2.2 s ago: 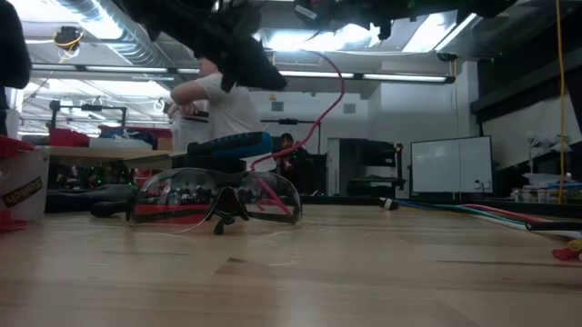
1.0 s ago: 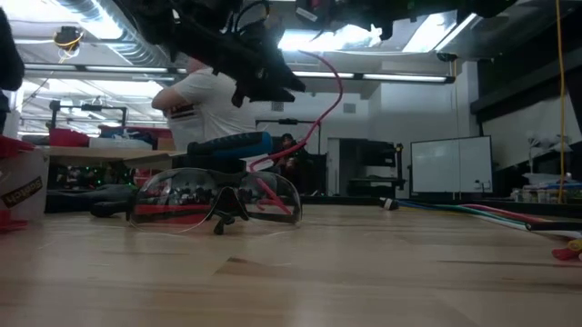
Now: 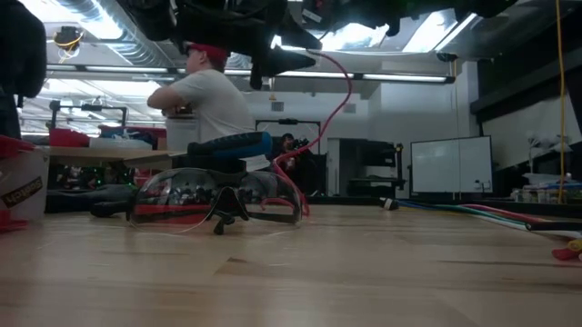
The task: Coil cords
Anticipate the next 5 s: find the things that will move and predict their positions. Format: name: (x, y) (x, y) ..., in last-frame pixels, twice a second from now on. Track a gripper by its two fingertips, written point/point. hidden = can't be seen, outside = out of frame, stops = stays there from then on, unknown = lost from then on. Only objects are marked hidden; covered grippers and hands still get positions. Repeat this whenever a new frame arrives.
black wire spool: (321, 12) (320, 11) (322, 20) (324, 29) (323, 54) (315, 75) (294, 75) (281, 62) (285, 56) (287, 51) (284, 44)
red wire: (321, 134) (319, 136) (305, 139) (291, 141) (288, 144) (289, 145) (291, 143) (291, 137) stops
robot's left gripper: (315, 61)/(322, 47) (318, 63)/(322, 54) (320, 58)/(320, 57) (295, 82)/(295, 82) (293, 73)/(293, 73) (303, 55)/(303, 55) (306, 50)/(306, 50) (307, 51)/(307, 51) (300, 67)/(300, 67) (298, 64)/(298, 64) (299, 61)/(299, 61)
robot's right gripper: (333, 16)/(333, 16) (333, 16)/(333, 16) (333, 17)/(333, 17) (338, 29)/(338, 29) (341, 57)/(341, 57) (333, 83)/(333, 83) (314, 75)/(314, 75) (291, 72)/(291, 72) (302, 57)/(302, 57) (305, 57)/(305, 57) (295, 40)/(295, 40)

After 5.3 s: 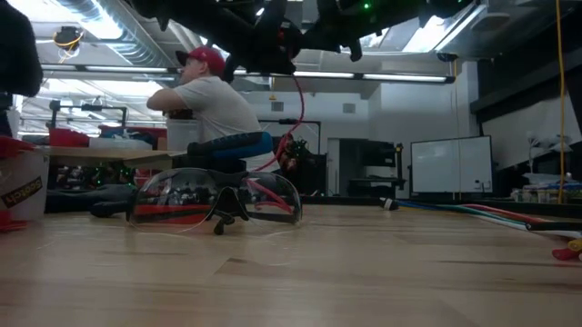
black wire spool: (283, 40) (291, 35) (299, 18) (307, 1) hidden hidden hidden hidden hidden (306, 12) (316, 33)
red wire: (290, 133) (290, 130) (294, 126) (295, 128) (283, 119) (278, 117) (269, 114) (266, 114) (257, 113) (243, 107) (236, 102)
robot's left gripper: (293, 71)/(293, 71) (292, 71)/(292, 71) (286, 77)/(294, 74) (294, 70)/(302, 63) (299, 62)/(307, 54) (300, 60)/(307, 51) (304, 55)/(312, 46) (308, 60)/(311, 55) (290, 79)/(290, 79) (270, 79)/(271, 79) (262, 76)/(262, 76)
robot's right gripper: (297, 45)/(297, 45) (307, 39)/(307, 39) (312, 19)/(312, 19) outside outside outside outside outside outside (319, 17)/(319, 17) (331, 42)/(331, 42)

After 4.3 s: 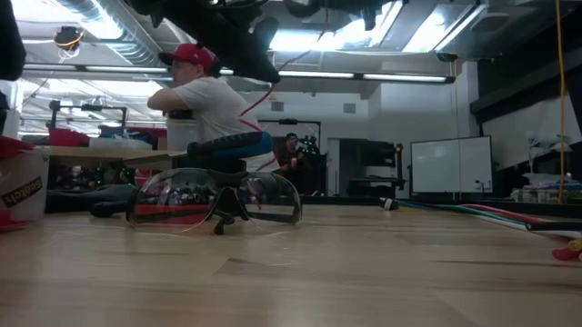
black wire spool: (303, 2) (312, 28) (321, 41) (325, 56) (311, 74) (290, 63) (284, 45) (289, 13) (297, 17) (303, 18) (303, 4)
red wire: (247, 110) (237, 102) (233, 104) (231, 104) (252, 114) (271, 116) (269, 115) (254, 114) (253, 114) (269, 114) (334, 114)
robot's left gripper: (278, 80)/(278, 80) (265, 74)/(265, 74) (261, 78)/(261, 78) (261, 73)/(261, 73) (281, 47)/(281, 47) (288, 29)/(288, 29) (304, 37)/(304, 37) (299, 48)/(299, 48) (288, 66)/(288, 66) (287, 68)/(290, 66) (287, 68)/(293, 64)
robot's right gripper: (316, 3)/(316, 3) (326, 35)/(326, 35) (335, 45)/(335, 45) (340, 59)/(340, 59) (326, 75)/(326, 75) (305, 66)/(305, 66) (300, 51)/(300, 51) (294, 24)/(294, 25) (319, 30)/(319, 30) (318, 23)/(318, 23) (317, 7)/(317, 7)

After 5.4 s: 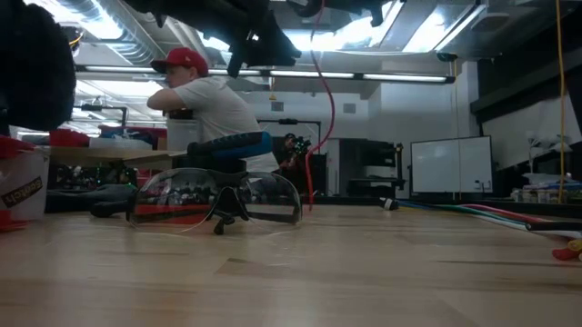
black wire spool: (306, 1) hidden hidden hidden (326, 6) (335, 35) (327, 69) (311, 85) (311, 71) (305, 31) (305, 9)
red wire: (333, 111) (331, 109) (331, 107) (333, 108) (317, 117) (310, 122) (308, 128) (313, 148) (314, 144) (303, 127) (308, 120)
robot's left gripper: (295, 63)/(299, 56) (309, 57)/(314, 50) (316, 54)/(321, 48) (317, 60)/(317, 60) (302, 85)/(302, 85) (294, 86)/(294, 86) (293, 66)/(293, 66) (297, 62)/(297, 62) (297, 55)/(298, 54) (294, 68)/(301, 59) (289, 76)/(296, 68)
robot's right gripper: (319, 3)/(319, 3) outside outside outside (340, 4)/(340, 4) (352, 35)/(352, 35) (341, 71)/(341, 71) (322, 84)/(322, 84) (327, 82)/(327, 82) (315, 26)/(315, 26) (319, 16)/(319, 16)

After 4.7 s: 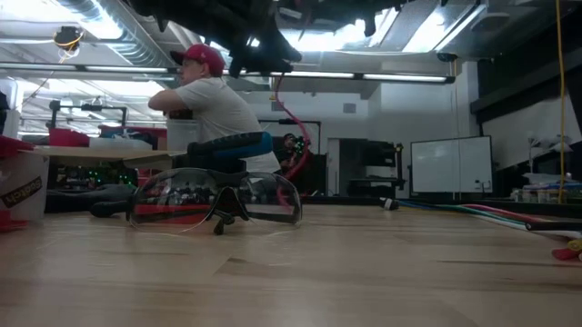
black wire spool: (298, 11) (309, 7) (310, 1) (309, 0) hidden hidden hidden hidden (311, 14) (312, 39) (305, 66)
red wire: (298, 123) (315, 119) (318, 114) (342, 109) (329, 105) (338, 104) (329, 99) (322, 105) (297, 116) (281, 116) (282, 115)
robot's left gripper: (292, 69)/(300, 60) (289, 77)/(295, 70) (289, 77)/(296, 69) (294, 68)/(298, 63) (294, 68)/(300, 60) (298, 62)/(304, 50) (302, 50)/(308, 38) (302, 51)/(303, 50) (282, 74)/(282, 74) (265, 62)/(265, 62) (274, 42)/(274, 42)
robot's right gripper: (312, 15)/(312, 15) (324, 13)/(324, 13) (322, 1)/(322, 1) outside outside outside outside outside (323, 9)/(323, 9) (330, 42)/(330, 42) (318, 76)/(318, 76)

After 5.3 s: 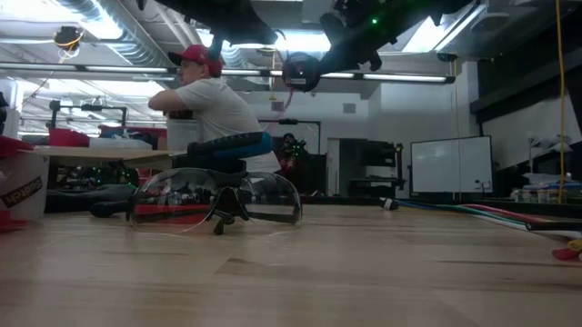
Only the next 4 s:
black wire spool: (302, 72) (292, 67) (283, 63) (276, 40) (282, 25) (289, 16) (300, 0) hidden hidden
red wire: (282, 118) (300, 118) (318, 118) (324, 119) (319, 122) (315, 118) (273, 87) (286, 97) (362, 61)
robot's left gripper: (276, 40)/(276, 40) (284, 35)/(284, 35) (300, 42)/(300, 42) (304, 49)/(304, 49) (299, 61)/(299, 61) (295, 67)/(296, 67) (288, 82)/(293, 76) (288, 82)/(293, 75) (292, 76)/(296, 69)
robot's right gripper: (316, 74)/(316, 74) (305, 74)/(305, 74) (297, 66)/(297, 66) (290, 47)/(290, 47) (298, 32)/(298, 32) (305, 19)/(305, 19) outside outside outside

